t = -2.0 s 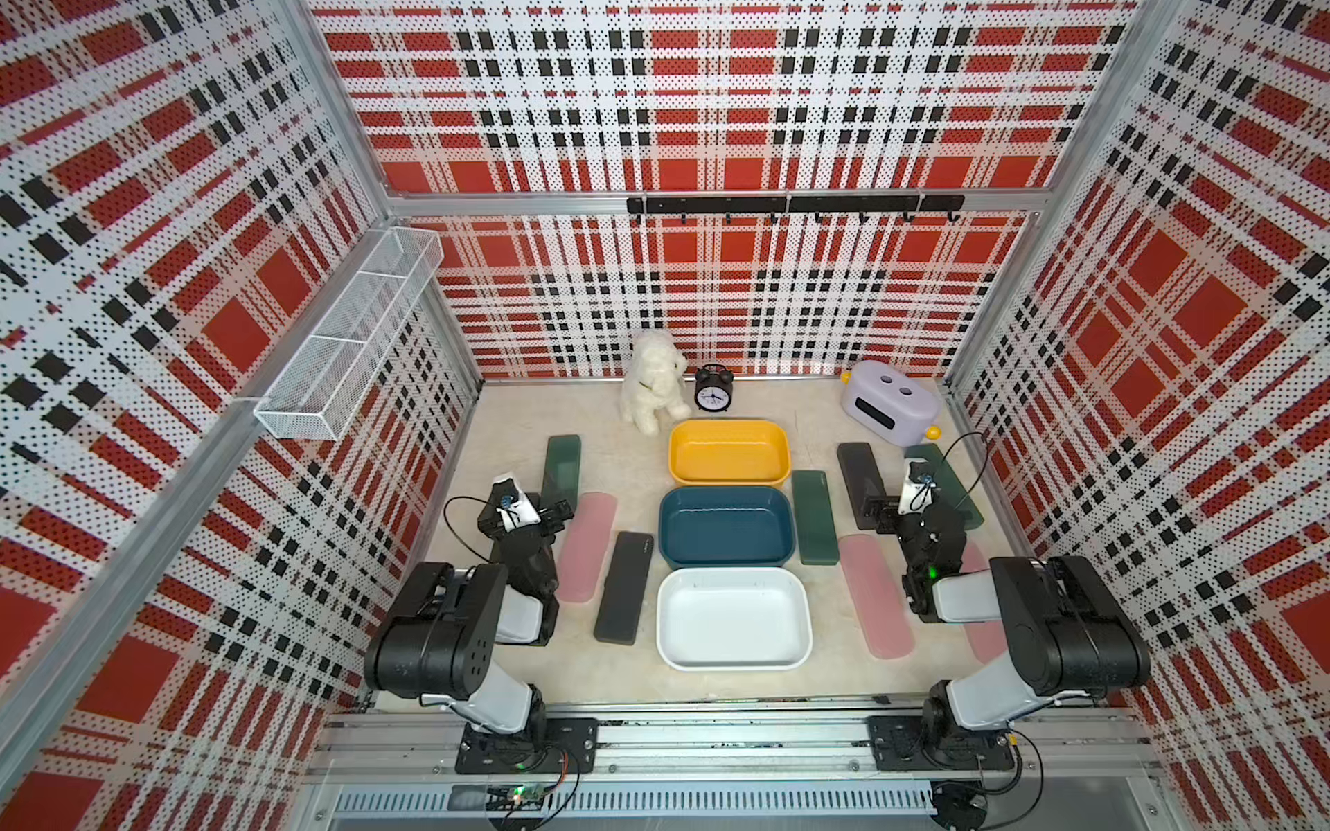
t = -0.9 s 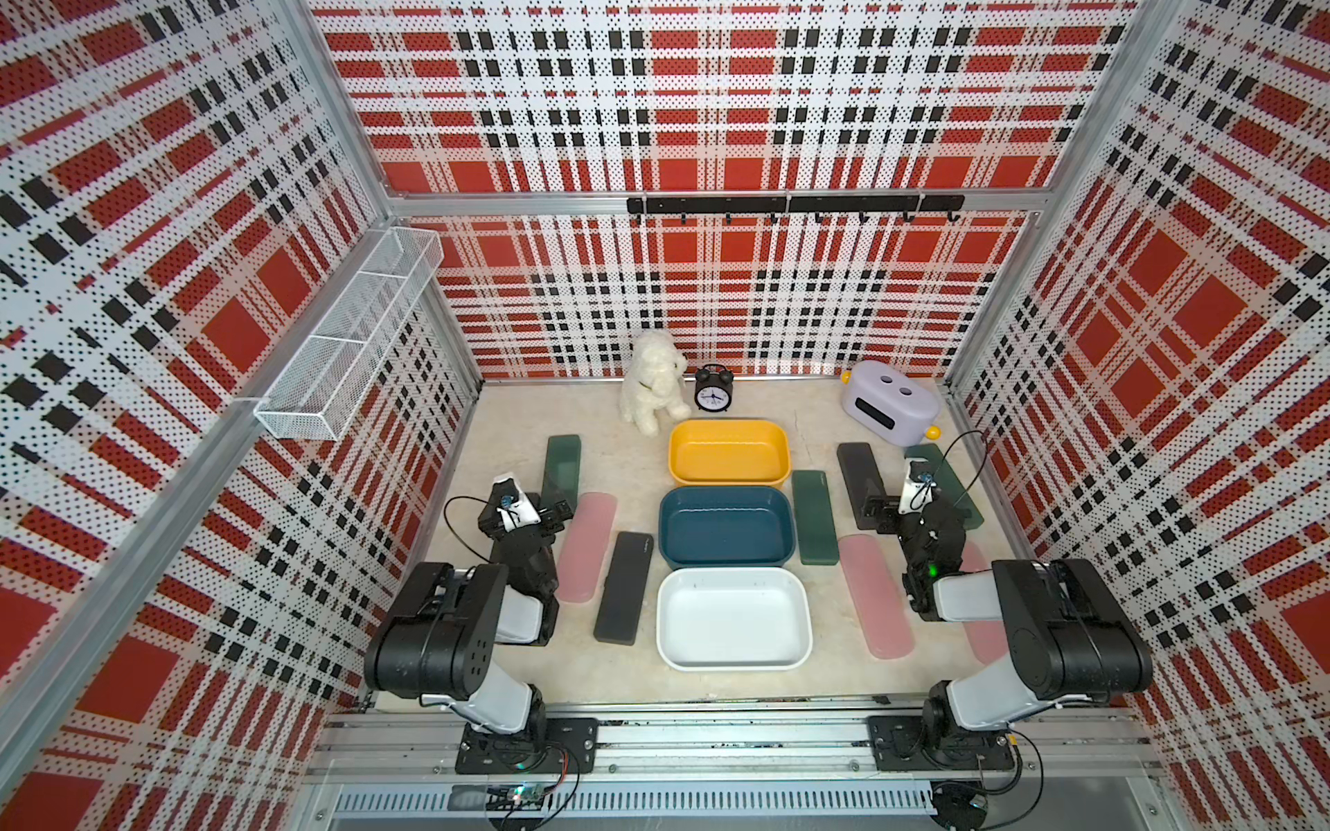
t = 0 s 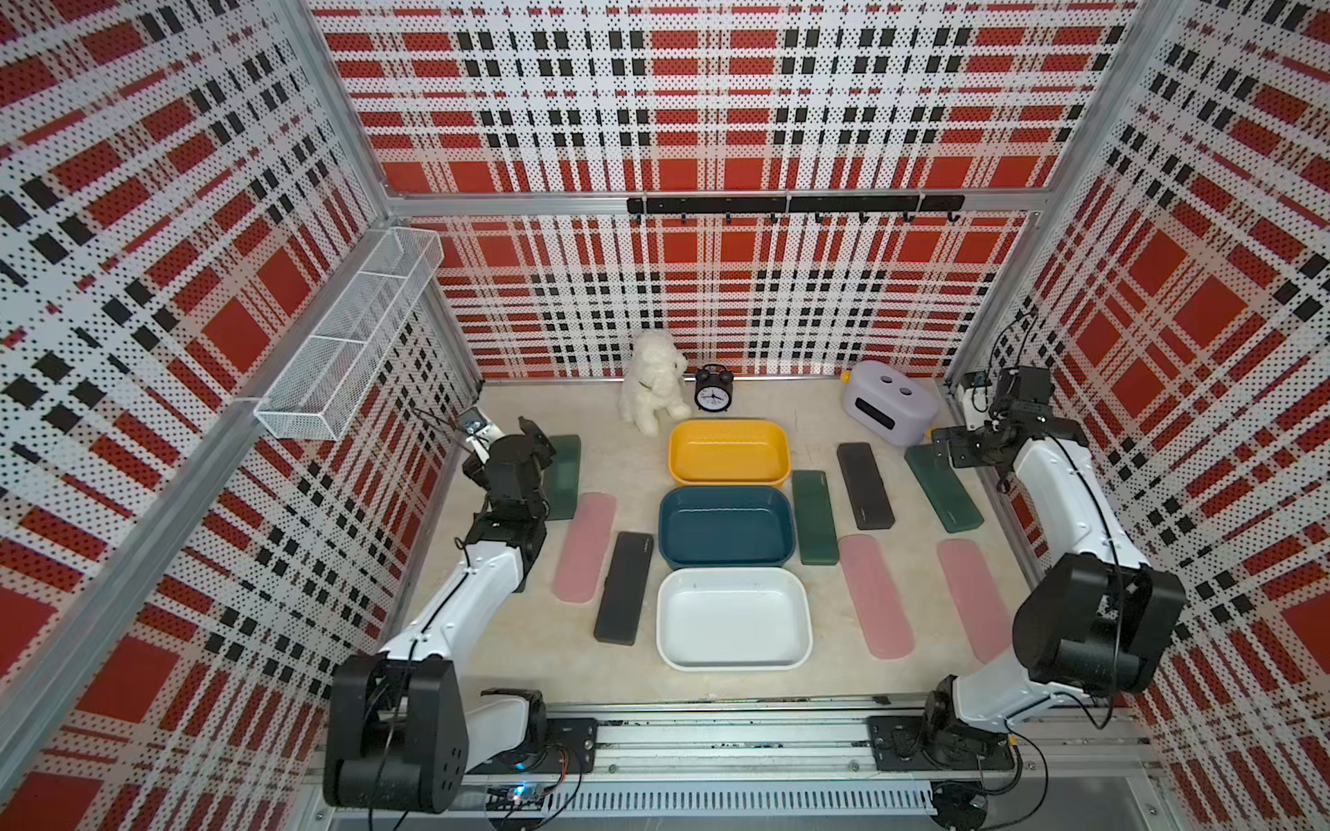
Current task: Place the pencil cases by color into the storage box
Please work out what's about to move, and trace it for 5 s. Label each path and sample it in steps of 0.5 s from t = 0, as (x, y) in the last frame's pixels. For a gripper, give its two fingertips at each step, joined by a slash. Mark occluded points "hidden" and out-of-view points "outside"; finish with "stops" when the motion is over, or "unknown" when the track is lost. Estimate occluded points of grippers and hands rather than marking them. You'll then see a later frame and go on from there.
green pencil case: (944, 486) (944, 486) (944, 486) (944, 486) (943, 486) (941, 486) (939, 485) (939, 482) (885, 453) (806, 434) (765, 432)
left gripper: (522, 418)/(555, 447) (545, 430)/(572, 455) (549, 432)/(574, 457) stops
right gripper: (948, 463)/(937, 432) (929, 480)/(945, 453) (926, 482)/(954, 462) (924, 485)/(957, 469) (921, 491)/(960, 476) (923, 493)/(959, 479) (925, 493)/(958, 479) (925, 490)/(958, 476) (884, 473)/(911, 450) (823, 454)/(841, 430) (790, 452)/(799, 423)

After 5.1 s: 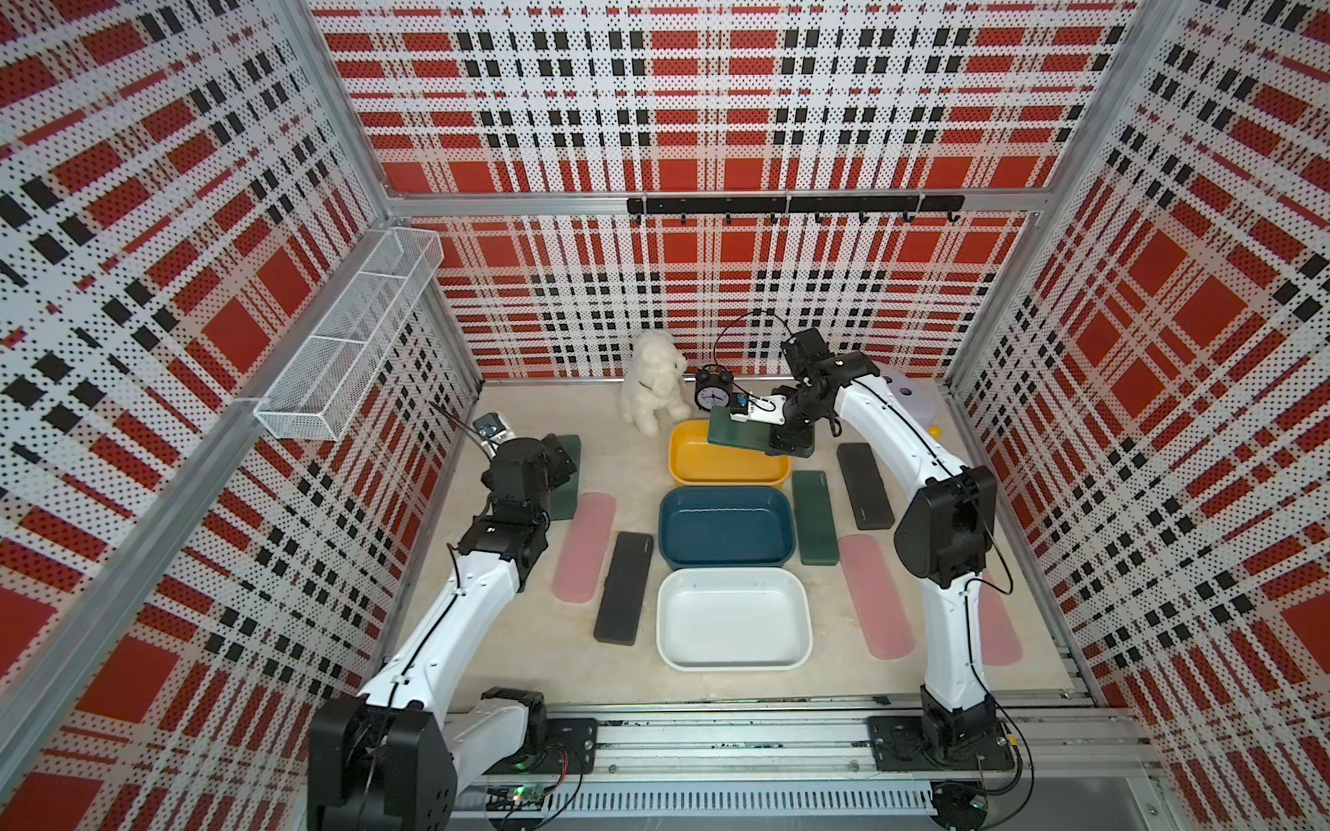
green pencil case: (758, 432) (745, 439) (732, 444) (729, 453) stops
left gripper: (553, 436)/(574, 467) (553, 439)/(574, 470) (553, 440)/(574, 471) (553, 440)/(574, 472) (553, 440)/(574, 472) (553, 440)/(574, 472) (544, 439)/(564, 468) (517, 471)/(545, 482) (504, 515)/(547, 511) (500, 524)/(548, 520) (499, 526)/(544, 521)
right gripper: (785, 453)/(792, 422) (769, 458)/(772, 426) (755, 462)/(757, 429) (752, 470)/(754, 437) (751, 473)/(753, 438) (749, 476)/(751, 435) (749, 468)/(754, 430) (752, 457)/(766, 424) (759, 470)/(777, 436) (763, 483)/(783, 450) (763, 487)/(784, 454)

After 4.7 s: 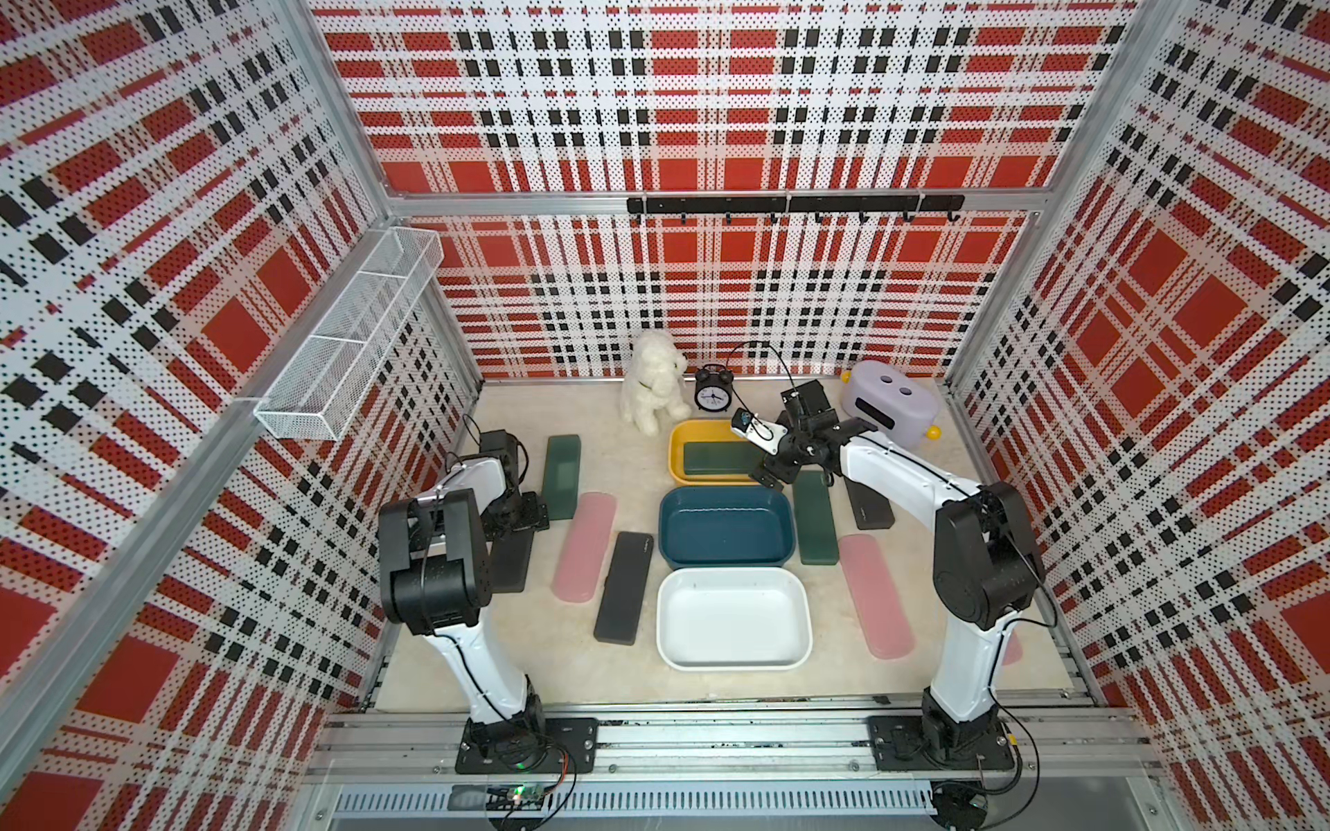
black pencil case: (511, 548) (513, 544) (506, 542) (491, 534) (581, 491) (667, 459) (702, 485) (729, 507) (727, 519) stops
left gripper: (499, 526)/(546, 521) (499, 526)/(542, 521) (492, 523)/(533, 519) (478, 517)/(519, 513) (566, 485)/(602, 494) (648, 461)/(679, 480) (704, 482)/(716, 510) (747, 500)/(745, 535) (744, 509)/(742, 544) stops
right gripper: (763, 486)/(784, 453) (763, 488)/(784, 455) (763, 488)/(784, 455) (767, 486)/(788, 453) (795, 477)/(803, 446) (819, 472)/(817, 443) (831, 476)/(826, 446) (842, 480)/(833, 449) stops

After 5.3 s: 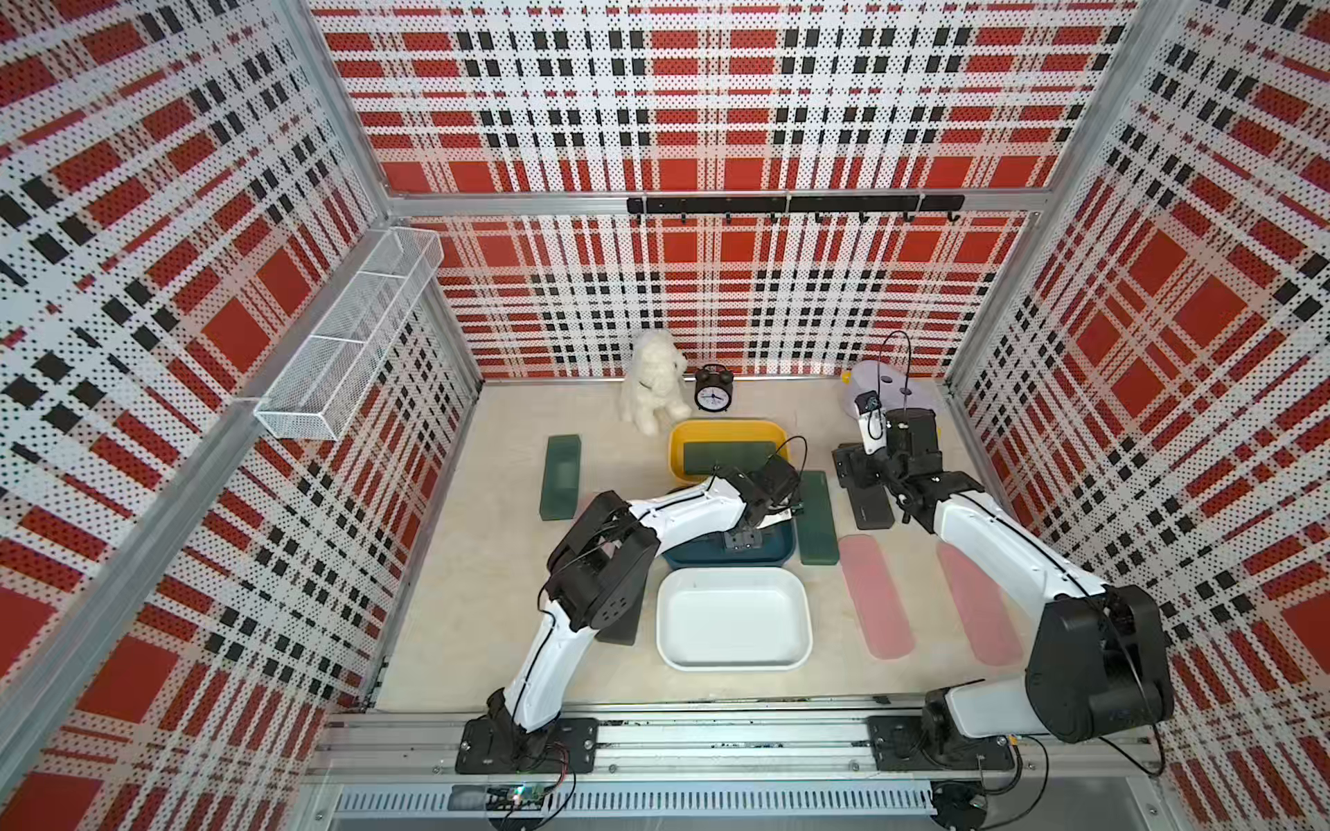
left gripper: (744, 511)/(742, 548) (744, 509)/(742, 551) (747, 507)/(745, 554) (751, 502)/(747, 548) (755, 494)/(750, 538) (756, 451)/(752, 491) (694, 389)/(693, 438) (678, 381)/(678, 433) (675, 370)/(677, 422) stops
right gripper: (844, 484)/(838, 453) (844, 484)/(838, 453) (844, 484)/(838, 453) (853, 485)/(847, 454) (868, 486)/(861, 455) (909, 498)/(904, 463) (928, 530)/(921, 493) (939, 563)/(947, 524) (944, 578)/(983, 555) (945, 581)/(993, 566) (944, 580)/(991, 569)

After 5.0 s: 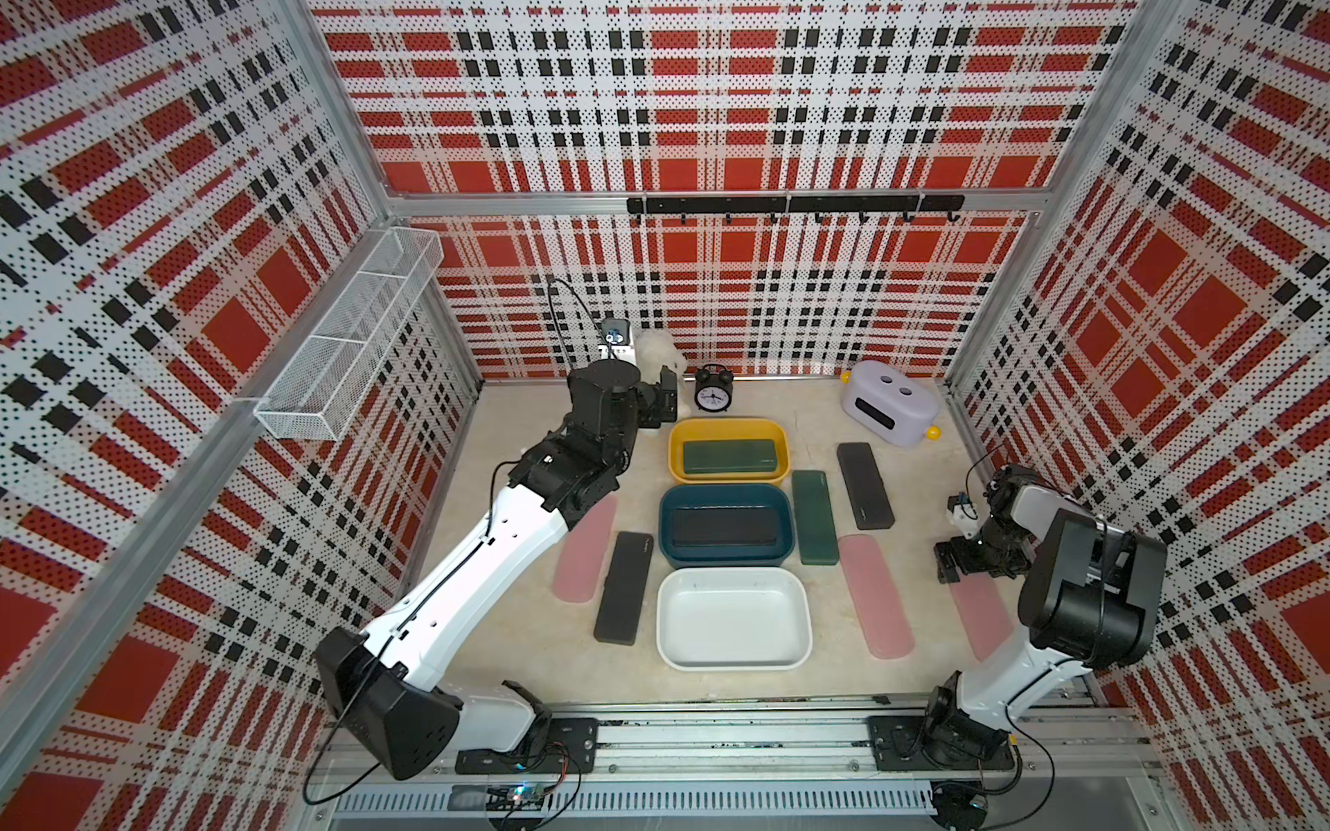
pink pencil case: (979, 600) (978, 600) (972, 585) (946, 538) (878, 510) (813, 520) (773, 548) (748, 580) (735, 602) (731, 615) (730, 621)
left gripper: (667, 368)/(669, 420) (662, 380)/(664, 430) (654, 390)/(658, 439) (655, 399)/(662, 447) (643, 400)/(654, 447) (613, 396)/(629, 441) (588, 396)/(607, 437) (579, 399)/(599, 437) stops
right gripper: (944, 580)/(991, 569) (942, 579)/(988, 568) (939, 565)/(984, 555) (922, 533)/(964, 516) (862, 521)/(896, 490) (802, 538)/(824, 501) (757, 572)/(772, 526) (729, 607)/(737, 557) (716, 627)/(721, 578) (710, 638)/(714, 591) (708, 644)/(712, 597)

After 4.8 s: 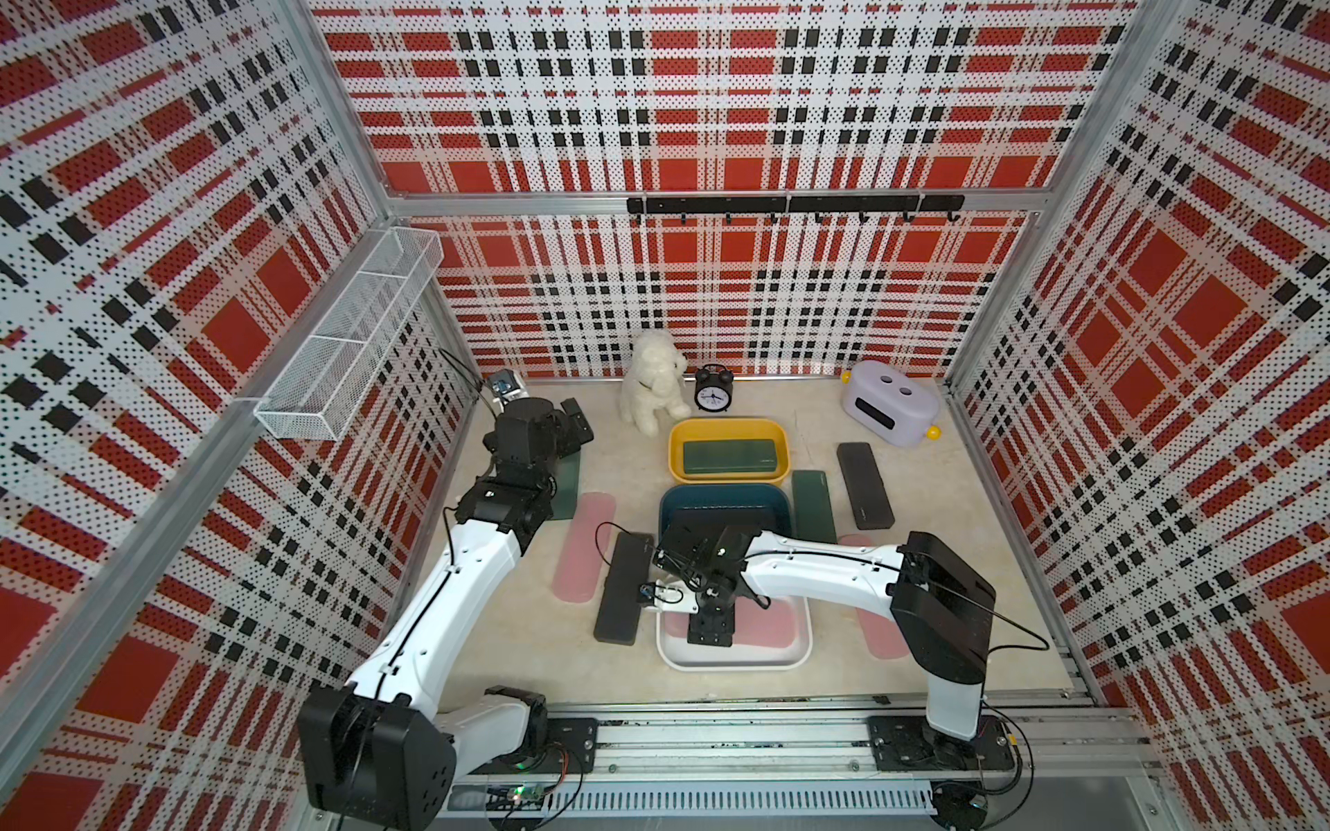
green pencil case: (561, 476) (561, 476) (561, 476) (561, 476) (561, 476) (561, 476) (561, 476) (560, 477) (559, 477) (564, 470) (584, 447)
left gripper: (572, 399)/(592, 436) (572, 399)/(592, 436) (571, 402)/(592, 439) (570, 409)/(589, 445) (568, 419)/(589, 449) (548, 445)/(583, 449) (540, 472)/(588, 471) (540, 476)/(585, 476) (540, 478)/(583, 478) (545, 472)/(587, 472) (567, 451)/(606, 455)
right gripper: (709, 642)/(713, 596) (706, 646)/(711, 598) (705, 651)/(709, 596) (708, 652)/(712, 595) (707, 646)/(713, 591) (702, 634)/(715, 583) (706, 627)/(723, 577) (705, 623)/(725, 574) (708, 619)/(729, 571) (717, 600)/(741, 557) (731, 584)/(756, 544)

